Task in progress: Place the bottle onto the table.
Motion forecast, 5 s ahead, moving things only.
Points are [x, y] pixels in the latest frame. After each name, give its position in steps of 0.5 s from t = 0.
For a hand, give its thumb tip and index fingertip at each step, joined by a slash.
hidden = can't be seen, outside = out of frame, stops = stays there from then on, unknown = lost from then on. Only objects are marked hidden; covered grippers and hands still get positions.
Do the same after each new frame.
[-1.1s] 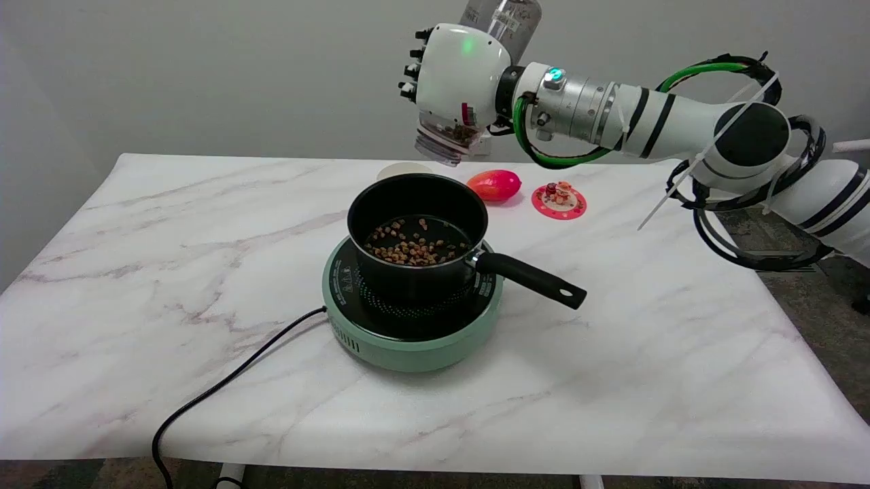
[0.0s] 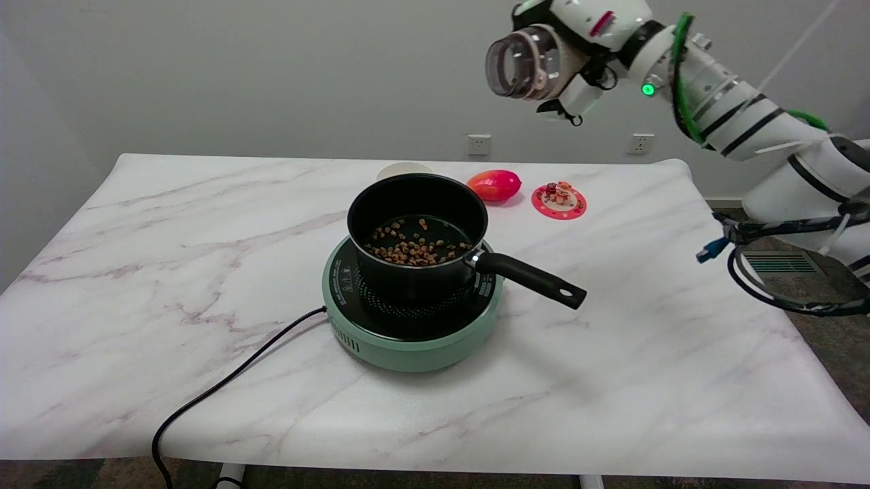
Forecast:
clear bottle with beige band: [545, 61] [606, 84] [650, 132] [652, 161] [650, 184] [641, 200] [638, 206] [638, 211] stops
white five-fingered robot hand: [546, 114]/[517, 26] [576, 129]/[590, 51] [606, 148]/[646, 98] [611, 168]/[643, 124] [611, 185]/[640, 146] [603, 198]/[637, 160] [598, 205]/[637, 165] [601, 213]/[638, 168] [607, 224]/[641, 167] [612, 237]/[645, 164] [627, 244]/[661, 158]

